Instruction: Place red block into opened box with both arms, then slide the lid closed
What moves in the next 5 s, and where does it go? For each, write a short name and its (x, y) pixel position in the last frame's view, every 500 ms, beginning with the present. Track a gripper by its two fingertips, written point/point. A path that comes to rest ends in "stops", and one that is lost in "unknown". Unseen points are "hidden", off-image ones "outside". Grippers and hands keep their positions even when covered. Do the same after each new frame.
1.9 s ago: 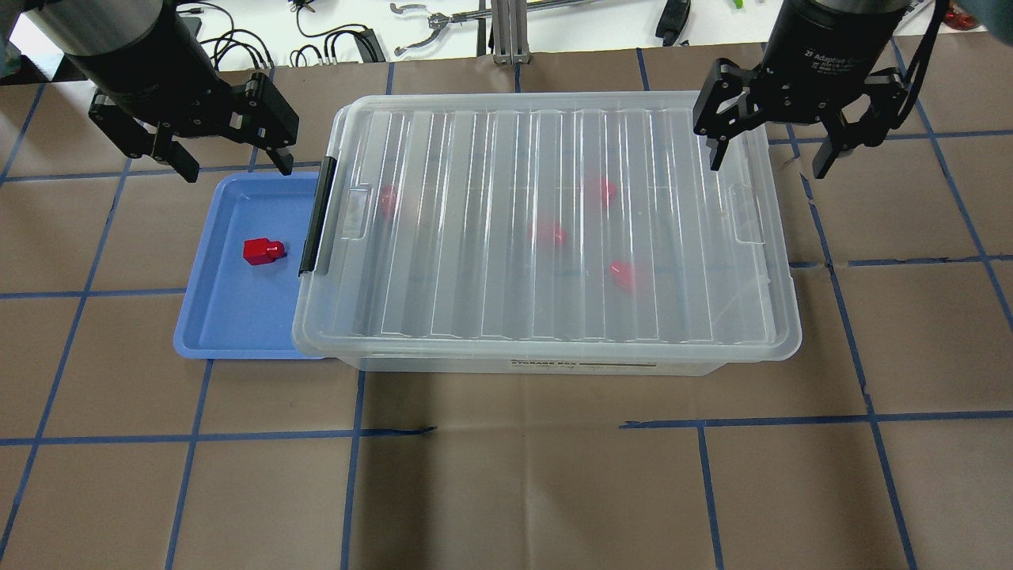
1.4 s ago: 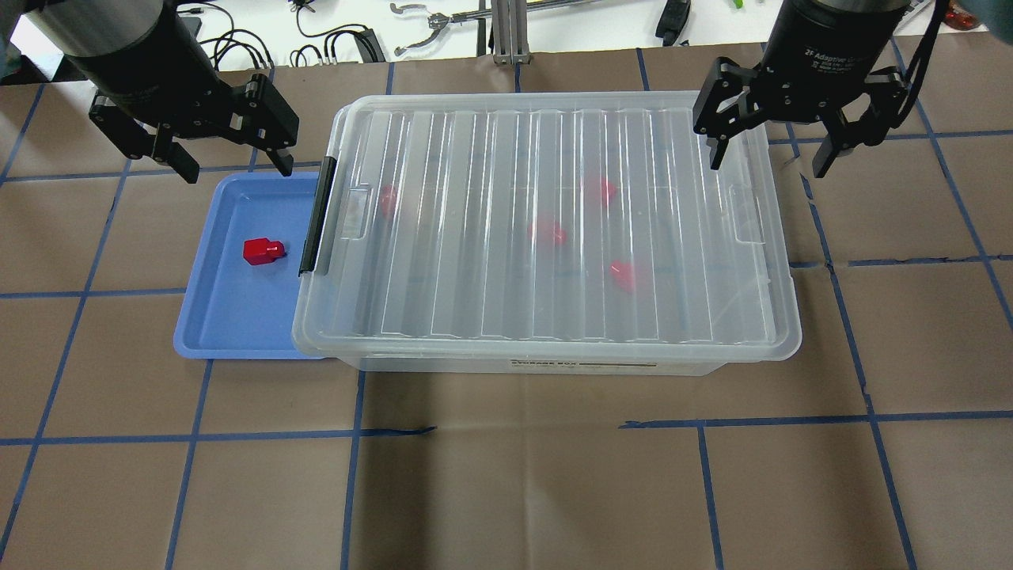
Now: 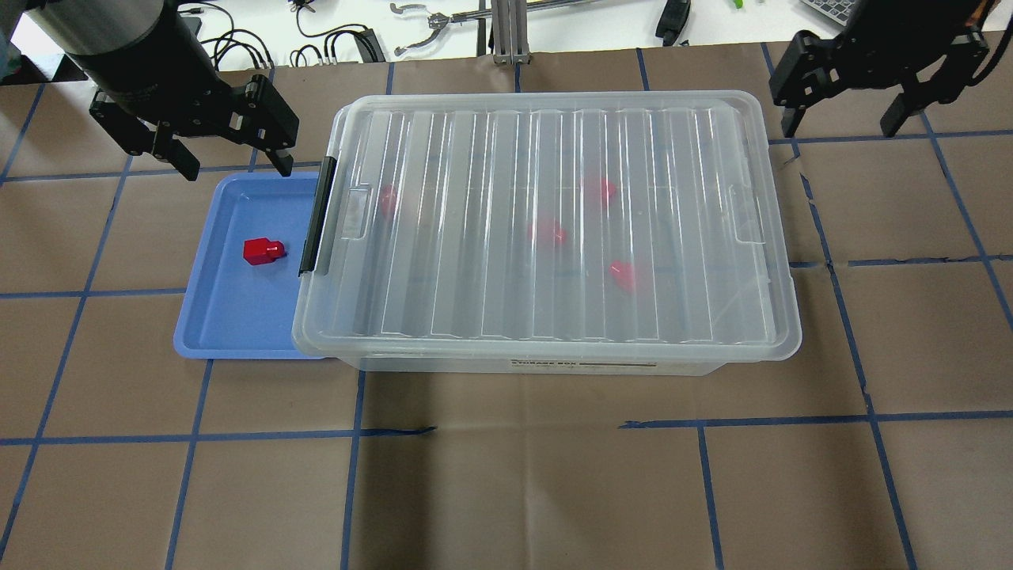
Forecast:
clear ribbed plastic lid: (549, 223) (549, 223) (549, 223) (549, 223) (549, 223) (553, 223) (567, 223) (597, 223) (630, 223) (658, 223) (681, 223)
robot's left gripper: (202, 174)/(286, 170) (208, 172)/(284, 189) (222, 171)/(268, 215) (237, 173)/(259, 229) (221, 190)/(222, 245) (229, 194)/(224, 247) (230, 207)/(220, 255) (240, 215)/(230, 261) (254, 220)/(245, 264) (262, 229)/(253, 270) (263, 236)/(258, 260)
robot's right gripper: (793, 131)/(885, 131) (816, 140)/(901, 141) (786, 188)/(861, 190) (774, 212)/(846, 214) (762, 229)/(831, 231) (763, 230)/(832, 231) (780, 231)/(851, 228) (809, 231)/(880, 227) (847, 233)/(920, 228) (871, 229)/(947, 222) (899, 233)/(978, 228)

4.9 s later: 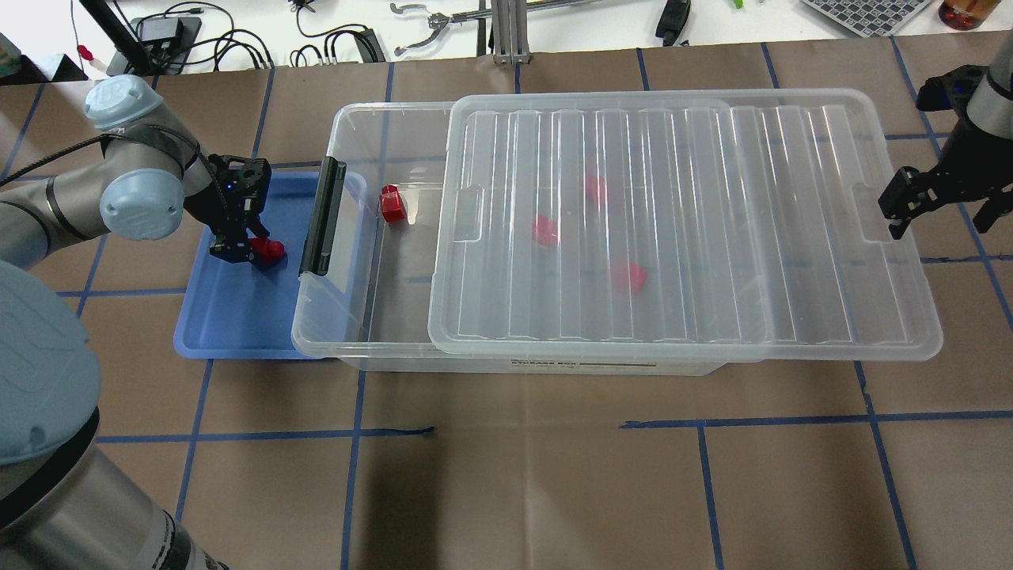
red block: (263, 250) (251, 231) (239, 215) (264, 214) (329, 224) (394, 235) (416, 269) (422, 278) stops
clear ribbed plastic lid: (679, 223) (692, 223) (717, 223) (740, 223) (746, 223) stops
robot's left gripper: (264, 234)/(258, 264) (254, 227)/(251, 244) (232, 212)/(229, 231) (261, 206)/(260, 227) (355, 215)/(355, 236) (395, 232)/(395, 252) (410, 260)/(410, 279) (417, 272)/(417, 289) (418, 257)/(418, 293) (404, 227)/(403, 277) (365, 192)/(362, 248)
robot's right gripper: (897, 233)/(975, 227) (908, 233)/(986, 226) (935, 232)/outside (971, 235)/outside (986, 225)/outside (944, 193)/outside (853, 154)/(948, 158) (764, 152)/(858, 159) (727, 157)/(819, 163) (713, 159)/(803, 166) (715, 157)/(806, 164)

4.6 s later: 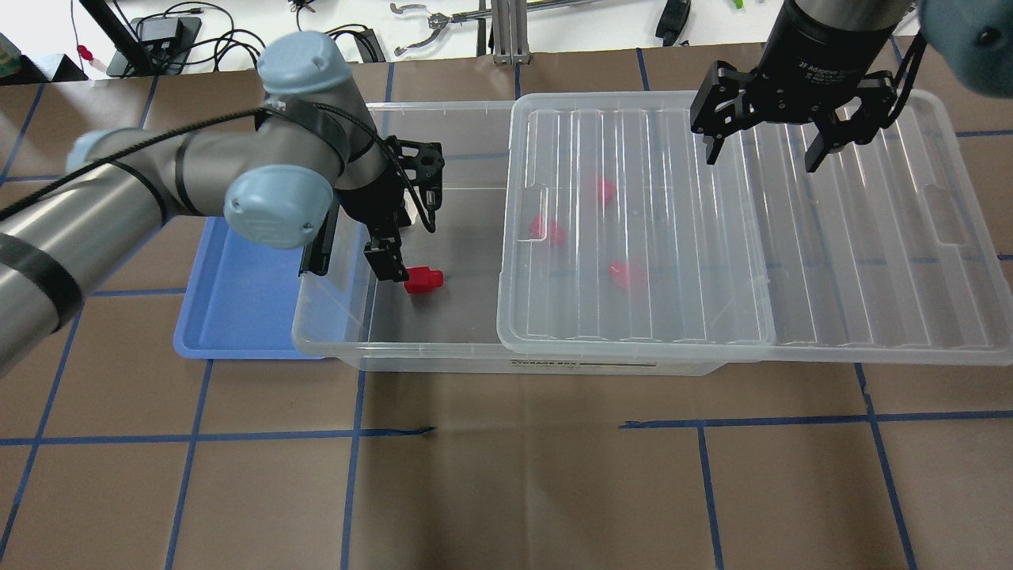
clear ribbed plastic lid: (753, 223) (753, 223) (753, 223) (753, 223) (753, 223) (753, 223) (753, 223) (750, 224) (733, 225) (709, 226) (690, 225)
robot's left gripper: (401, 223)/(399, 274) (360, 190)/(358, 245) (297, 170)/(328, 224) (248, 169)/(322, 191) (260, 179)/(341, 178) stops
robot's right gripper: (713, 159)/(803, 166) (717, 157)/(807, 164) (774, 149)/(865, 154) (915, 152)/(1010, 152) outside outside outside (999, 245)/outside (977, 249)/outside (953, 261)/outside (933, 257)/(1007, 266)

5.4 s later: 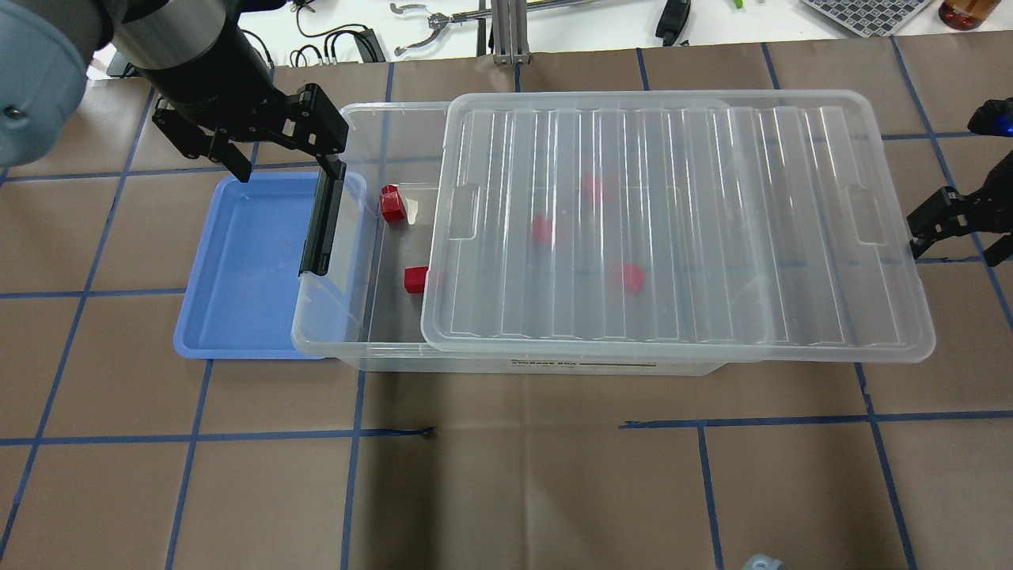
clear ribbed plastic lid: (673, 223) (660, 222) (634, 220) (619, 220) (604, 220) (591, 220) (577, 220) (562, 220) (548, 220) stops
robot's right gripper: (915, 253)/(988, 260) (896, 249)/(968, 256) (875, 244)/(946, 252) (855, 243)/(927, 249) (843, 243)/(914, 249) (828, 242)/(899, 248) (814, 242)/(884, 248) (798, 241)/(867, 247) (787, 237)/(857, 242) (800, 191)/(875, 196) (736, 148)/(820, 157)

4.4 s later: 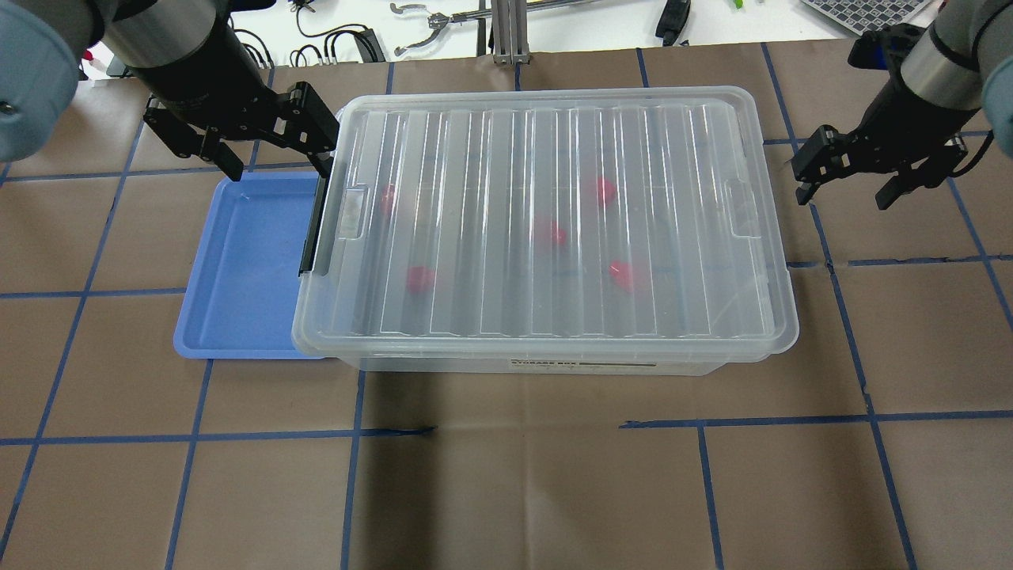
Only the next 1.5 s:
robot's right gripper: (800, 204)/(873, 208) (755, 152)/(838, 160) (703, 146)/(790, 152) (704, 143)/(792, 149)

